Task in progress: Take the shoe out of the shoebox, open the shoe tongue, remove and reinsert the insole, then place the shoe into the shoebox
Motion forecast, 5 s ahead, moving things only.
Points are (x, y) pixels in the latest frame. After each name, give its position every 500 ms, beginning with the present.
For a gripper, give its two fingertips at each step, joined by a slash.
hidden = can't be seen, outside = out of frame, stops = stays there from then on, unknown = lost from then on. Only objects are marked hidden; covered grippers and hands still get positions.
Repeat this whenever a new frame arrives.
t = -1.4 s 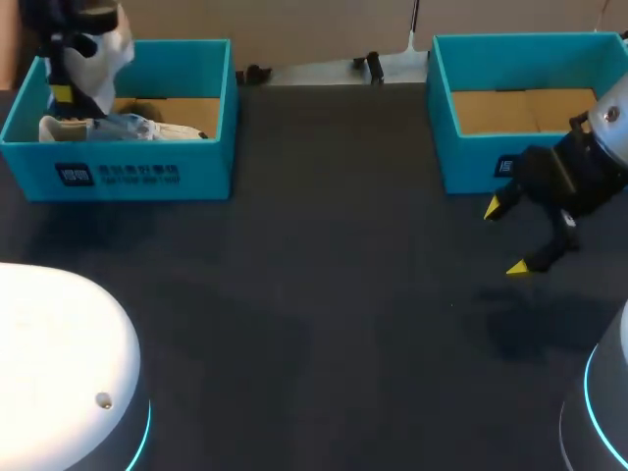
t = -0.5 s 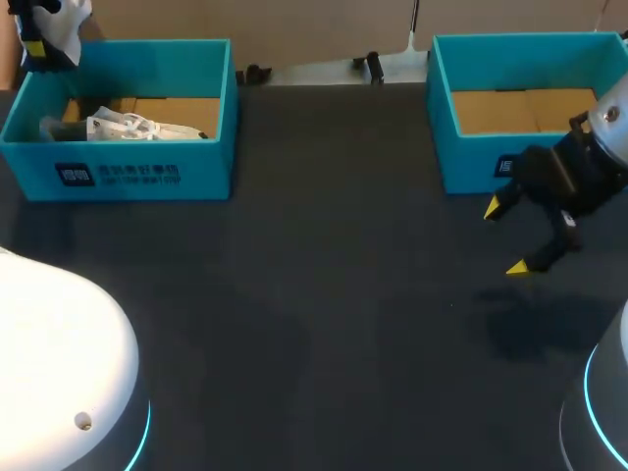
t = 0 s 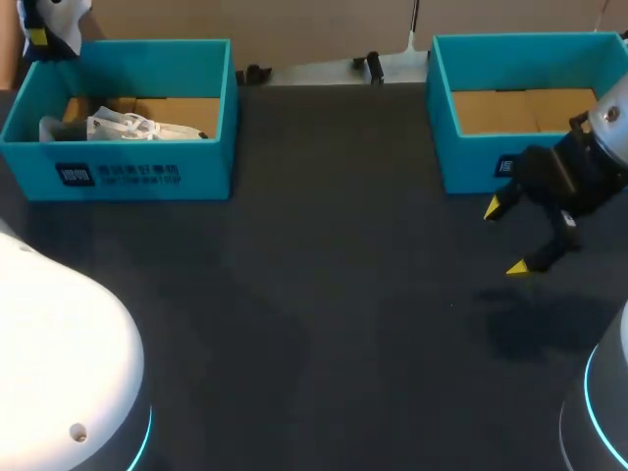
beige and white sneaker: (54, 19) (64, 18) (75, 17) (90, 18) (98, 19) (99, 29) (105, 39) (112, 49) (118, 62) (127, 74) (135, 82)
robot's left gripper: (41, 39)/(40, 42) (43, 35)/(40, 39) (32, 30)/(26, 33) (20, 26)/(11, 27) (16, 14)/(6, 13) (13, 17)/(3, 15) (26, 29)/(17, 27) (36, 45)/(27, 43) (43, 61)/(34, 60) (54, 74)/(46, 72) (64, 81)/(56, 80)

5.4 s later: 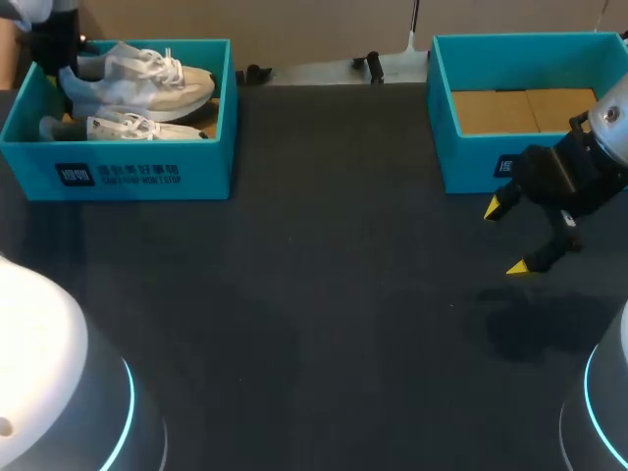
beige and white sneaker: (136, 86) (137, 95) (138, 101) stops
robot's left gripper: (66, 86)/(59, 85) (67, 95)/(59, 94) (69, 102)/(61, 101) (76, 103)/(57, 100) (74, 84)/(55, 82) (57, 69)/(34, 68) (62, 76)/(14, 74) (53, 90)/(5, 89) (46, 107)/(22, 105) (50, 127)/(30, 125) (56, 136)/(36, 135)

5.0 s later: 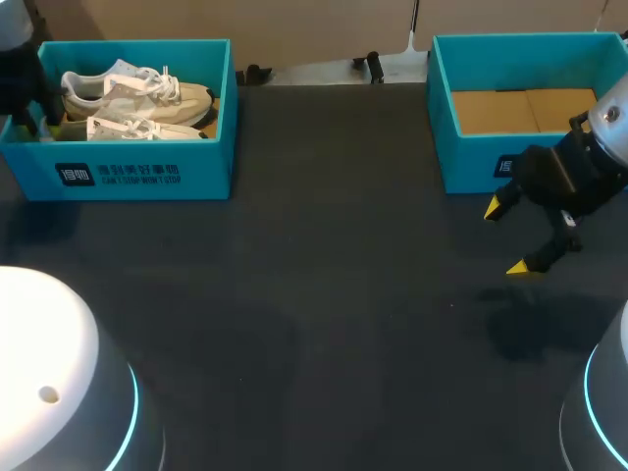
white sneaker with black N logo: (125, 144) (125, 144) (125, 144) (125, 144) (125, 144) (122, 140) (113, 120) (104, 100) (97, 74) (93, 64) (96, 65)
robot's left gripper: (56, 136)/(36, 135) (61, 140)/(41, 139) (61, 143)/(41, 142) (64, 139)/(35, 137) (65, 146)/(37, 144) (53, 150)/(46, 149) (43, 137)/(37, 135) (28, 102)/(22, 100) (18, 72)/(11, 71) (11, 63)/(4, 61) (6, 62)/outside

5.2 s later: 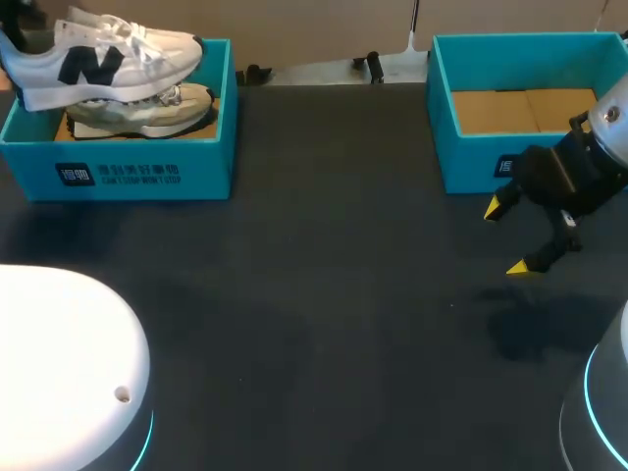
white sneaker with black N logo: (99, 67) (111, 83) (135, 109) (177, 132) (220, 156) (261, 179) (300, 202) (319, 220) (326, 235) (332, 249) (337, 276)
robot's left gripper: (10, 64)/(2, 62) (16, 79)/(8, 77) (39, 104)/(30, 102) (64, 124)/(56, 122) (105, 146)/(96, 143) (159, 170)/(151, 167) (197, 193)/(189, 191) (223, 213)/(215, 210) (224, 212)/(216, 210) (230, 234)/(222, 231) (239, 269)/(231, 267)

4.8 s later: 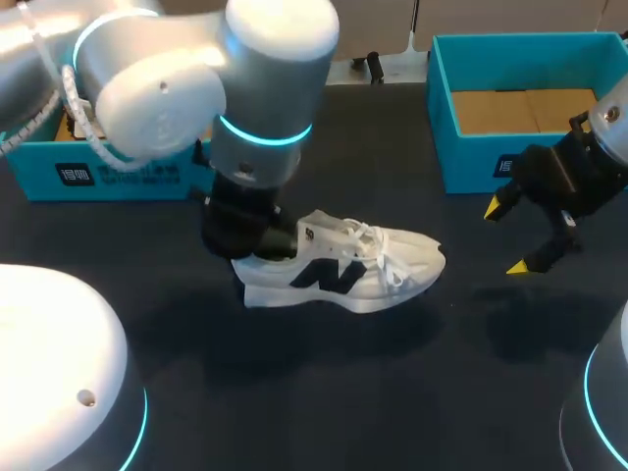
white sneaker with black N logo: (337, 266) (339, 291) (341, 301) stops
robot's left gripper: (236, 254)/(228, 252) (244, 282)/(237, 280) (252, 294)/(245, 292) (268, 299)/(238, 289) (281, 286)/(228, 272) (271, 255)/(213, 254) (239, 235)/(183, 251) (218, 229)/(166, 255) (208, 222)/(160, 256) (177, 216)/(141, 255) (166, 226)/(138, 264)

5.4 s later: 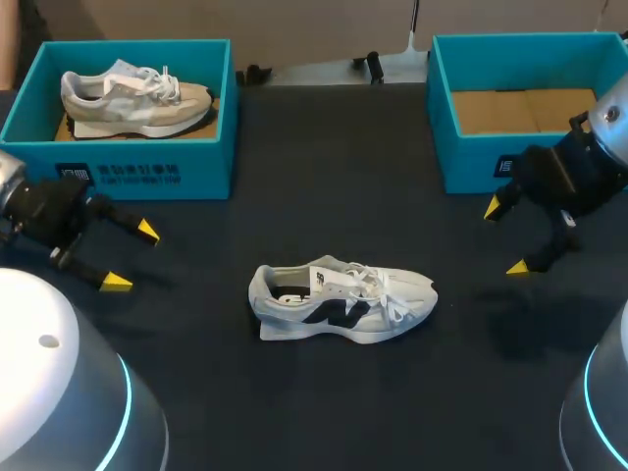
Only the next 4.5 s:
robot's left gripper: (156, 245)/(132, 285) (155, 268)/(138, 311) (152, 277)/(137, 321) (152, 277)/(137, 320) (181, 277)/(169, 320) (206, 286)/(197, 329) (231, 279)/(225, 321) (236, 278)/(231, 320) (249, 283)/(247, 325) (263, 282)/(261, 323)

